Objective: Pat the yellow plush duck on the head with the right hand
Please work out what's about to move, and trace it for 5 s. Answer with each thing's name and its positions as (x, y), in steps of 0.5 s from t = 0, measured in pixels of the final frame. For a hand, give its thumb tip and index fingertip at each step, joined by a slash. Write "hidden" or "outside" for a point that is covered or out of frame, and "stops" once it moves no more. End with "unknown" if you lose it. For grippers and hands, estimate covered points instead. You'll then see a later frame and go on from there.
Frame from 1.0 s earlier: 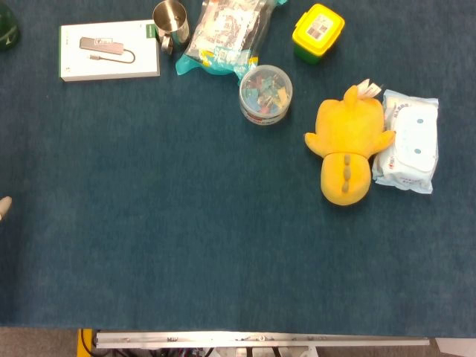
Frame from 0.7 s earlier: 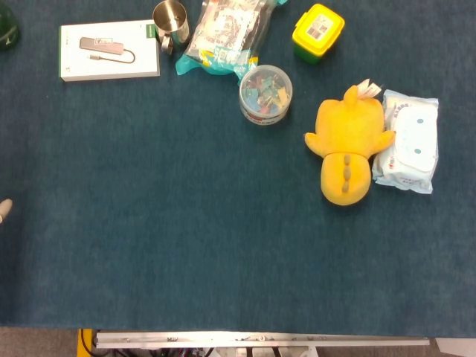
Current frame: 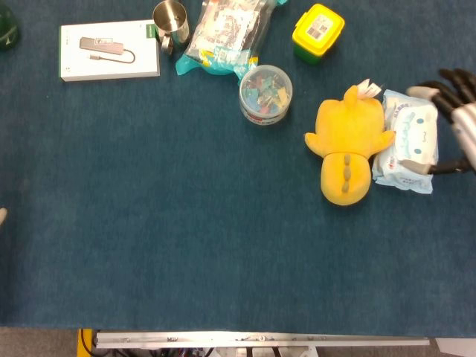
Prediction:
right robot hand: (401, 162)/(408, 91) (353, 138)/(351, 78) (318, 136)/(316, 77) (306, 137)/(306, 81) (316, 129)/(318, 70) (309, 144)/(305, 79) (310, 145)/(309, 84) (315, 130)/(318, 69) (311, 137)/(312, 73) (313, 136)/(315, 75) (333, 121)/(339, 56)

